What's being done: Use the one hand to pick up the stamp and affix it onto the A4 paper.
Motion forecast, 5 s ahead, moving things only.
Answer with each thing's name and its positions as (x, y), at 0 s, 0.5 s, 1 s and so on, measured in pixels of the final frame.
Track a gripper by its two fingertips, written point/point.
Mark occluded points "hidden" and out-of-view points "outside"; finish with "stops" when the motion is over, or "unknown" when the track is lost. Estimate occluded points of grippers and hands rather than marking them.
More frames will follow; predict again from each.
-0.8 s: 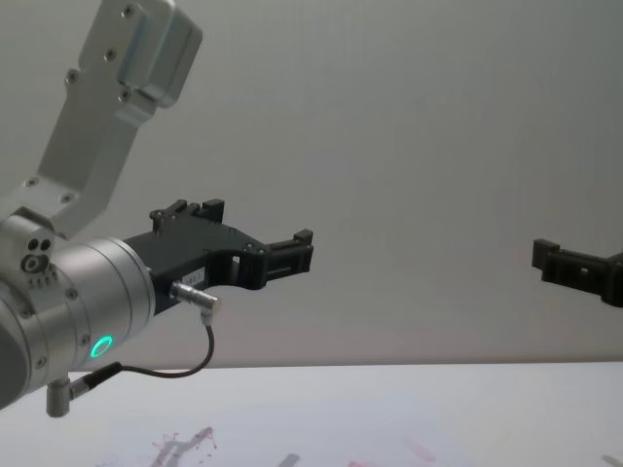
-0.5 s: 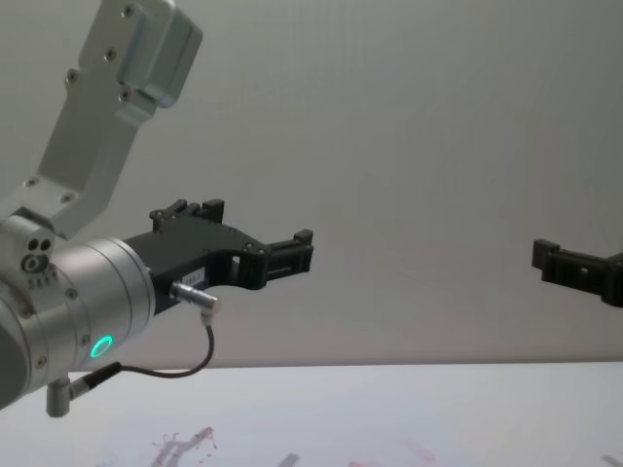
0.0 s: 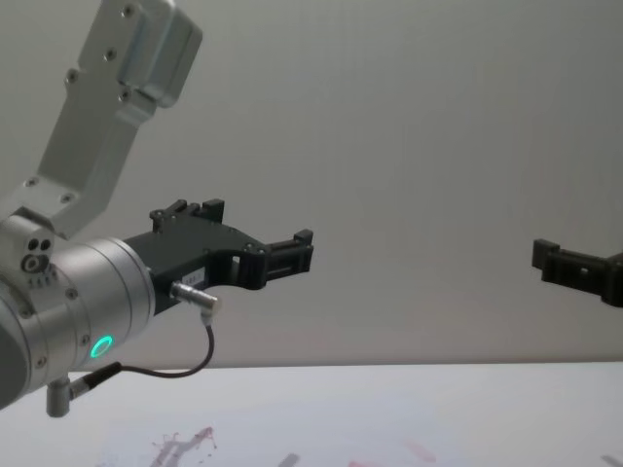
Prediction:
right gripper: (540, 253)/(621, 227) (548, 259)/(621, 232) (594, 306)/(621, 278) outside outside outside outside outside outside outside outside

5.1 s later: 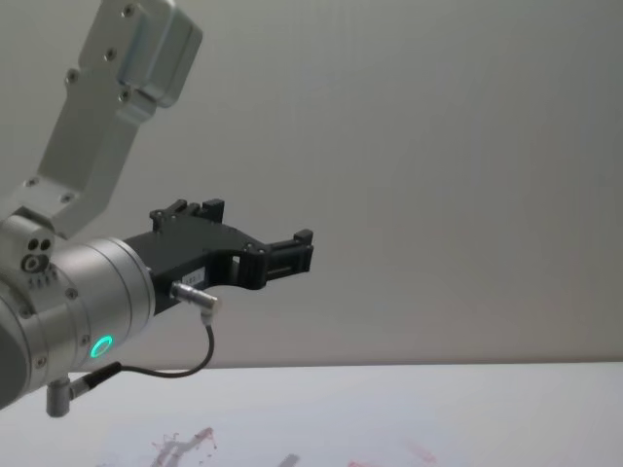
wooden stamp: hidden hidden (562, 389) (471, 413) (430, 458) (425, 450) (445, 368) (538, 354) hidden hidden hidden
right gripper: outside outside (546, 378)/(573, 366) (453, 403)/(480, 391) (412, 456)/(439, 446) (407, 449)/(434, 442) (429, 360)/(457, 351) (522, 342)/(550, 332) outside outside outside

